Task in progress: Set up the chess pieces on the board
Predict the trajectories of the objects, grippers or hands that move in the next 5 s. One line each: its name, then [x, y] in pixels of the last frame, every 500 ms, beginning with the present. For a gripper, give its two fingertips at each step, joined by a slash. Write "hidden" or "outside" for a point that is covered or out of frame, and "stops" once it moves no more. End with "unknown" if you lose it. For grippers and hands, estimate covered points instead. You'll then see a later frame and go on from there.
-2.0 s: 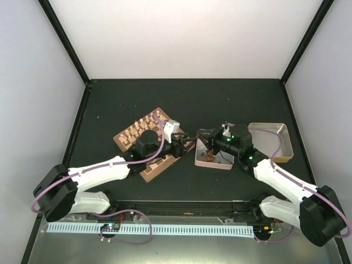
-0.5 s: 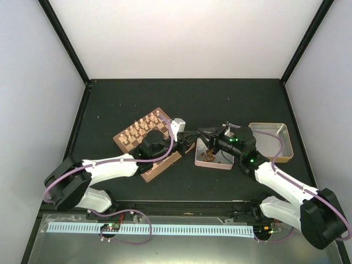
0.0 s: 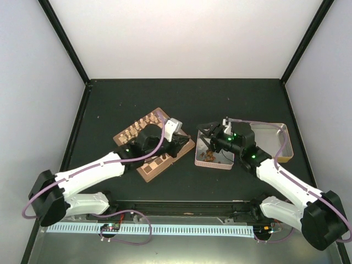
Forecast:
dark chess pawn: [189, 137] hidden hidden [164, 148] stops
dark chess pawn: [212, 152] [212, 152] [212, 152] [212, 152] [212, 152] [212, 152] [212, 152] [212, 152] hidden hidden [205, 148]
robot's left gripper: [186, 138]/[188, 139] [160, 143]/[162, 143] [162, 146]/[164, 147] [163, 148]/[165, 149] [164, 149]/[166, 150] [162, 148]/[167, 150] [156, 129]/[165, 132] [131, 120]/[147, 127] [125, 120]/[142, 128] [125, 120]/[142, 128] [128, 120]/[145, 128]
robot's right gripper: [198, 126]/[201, 136] [206, 130]/[212, 138] [206, 131]/[213, 139] [207, 131]/[214, 138] [208, 132]/[215, 139] [209, 132]/[215, 139] [214, 130]/[224, 137] [217, 136]/[226, 139] [209, 148]/[216, 150] [210, 148]/[212, 149] [210, 136]/[212, 137]

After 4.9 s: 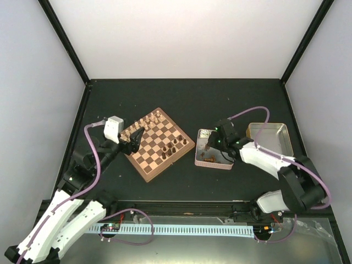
dark chess pawn: [207, 146] [206, 139] [206, 140] [210, 140] [211, 139] [211, 139] [211, 139] [211, 139] hidden hidden hidden
robot's left gripper: [126, 120]/[144, 128] [147, 125]/[161, 133] [180, 136]/[190, 144] [203, 139]/[209, 145] [209, 139]/[211, 141] [207, 138]/[212, 143] [207, 139]/[210, 142] [207, 140]/[208, 141] [198, 143]/[199, 144] [159, 140]/[161, 141] [154, 148]/[156, 148]
robot's right gripper: [210, 139]/[213, 140] [209, 131]/[210, 132] [208, 135]/[209, 137] [213, 136]/[213, 138] [214, 136]/[214, 138] [214, 135]/[214, 138] [214, 135]/[214, 138] [213, 135]/[214, 138] [219, 135]/[219, 137] [222, 136]/[223, 138] [222, 138]/[223, 140]

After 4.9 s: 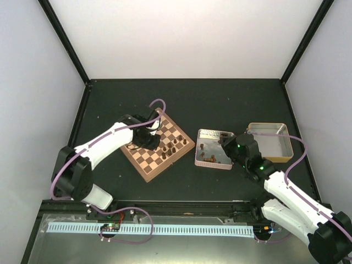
dark brown chess piece: [221, 141] [221, 141] [221, 141] [221, 141] [221, 141] [215, 137] [200, 129] [181, 135] [175, 137] [171, 139] [169, 138]
robot's left gripper: [153, 146]/[155, 147] [158, 151]/[159, 152] [158, 153]/[159, 153] [158, 152]/[160, 152] [157, 151]/[162, 152] [149, 130]/[159, 131] [158, 124]/[167, 127] [169, 131]/[175, 134] [170, 135]/[175, 137] stops
robot's right gripper: [222, 138]/[223, 140] [222, 138]/[223, 140] [222, 138]/[224, 140] [222, 138]/[224, 140] [223, 138]/[224, 140] [217, 134]/[218, 136] [199, 130]/[200, 129] [178, 136]/[179, 133] [172, 139]/[173, 136] [169, 141]/[170, 138] [170, 140]/[171, 137]

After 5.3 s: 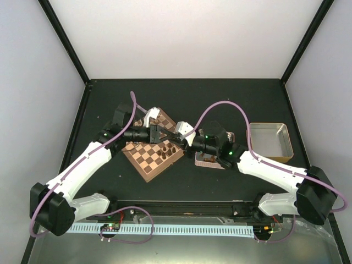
robot's left gripper: [171, 136]/[173, 136] [166, 135]/[168, 135] [152, 138]/[157, 136] [123, 139]/[134, 136] [122, 143]/[133, 140] [123, 144]/[133, 140] [123, 144]/[133, 140] [104, 133]/[118, 129] [92, 135]/[109, 130] stops
robot's right gripper: [169, 139]/[171, 137] [165, 139]/[166, 136] [154, 141]/[156, 138] [140, 156]/[142, 153] [146, 163]/[147, 161] [147, 165]/[149, 161] [146, 166]/[150, 160] [141, 150]/[150, 144] [145, 164]/[152, 158] [146, 165]/[150, 161] [150, 164]/[152, 162]

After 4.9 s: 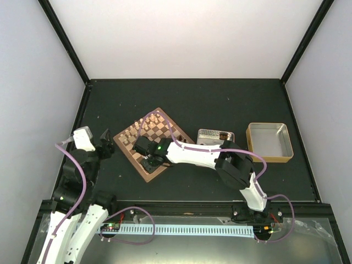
robot's left gripper: [92, 135]/[109, 130] [92, 135]/[109, 130] [92, 135]/[109, 130] [92, 135]/[109, 130] [94, 134]/[111, 130] [95, 134]/[111, 130] [95, 134]/[111, 130] [116, 130]/[131, 131] [157, 137]/[168, 142] [178, 141]/[186, 147] [182, 138]/[189, 143]
robot's right gripper: [150, 164]/[151, 163] [151, 163]/[153, 162] [151, 166]/[155, 162] [164, 144]/[172, 141] [202, 145]/[208, 145] [199, 143]/[205, 143] [201, 144]/[203, 144] [199, 132]/[202, 133] [190, 136]/[191, 138] [189, 136]/[189, 138] [188, 135]/[189, 138]

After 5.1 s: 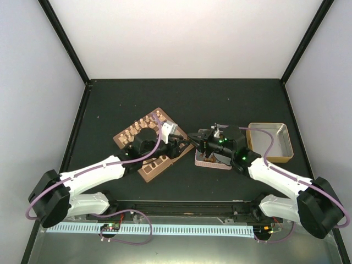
dark chess pawn: [187, 138] [186, 137] hidden hidden hidden [154, 156] stops
robot's left gripper: [183, 138]/[190, 143] [187, 138]/[188, 139] [177, 139]/[179, 140] [151, 143]/[153, 143] [152, 155]/[154, 155] [153, 156]/[155, 157] [152, 157]/[157, 158] [149, 147]/[157, 149] [126, 122]/[138, 125] [119, 124]/[133, 128] [114, 127]/[128, 131]
robot's right gripper: [188, 135]/[188, 138] [188, 135]/[188, 138] [188, 130]/[192, 139] [197, 128]/[204, 135] [197, 130]/[204, 136] [197, 131]/[205, 137] [198, 131]/[206, 137] [199, 131]/[208, 137] [205, 130]/[214, 135] [215, 131]/[227, 135] [215, 135]/[225, 136]

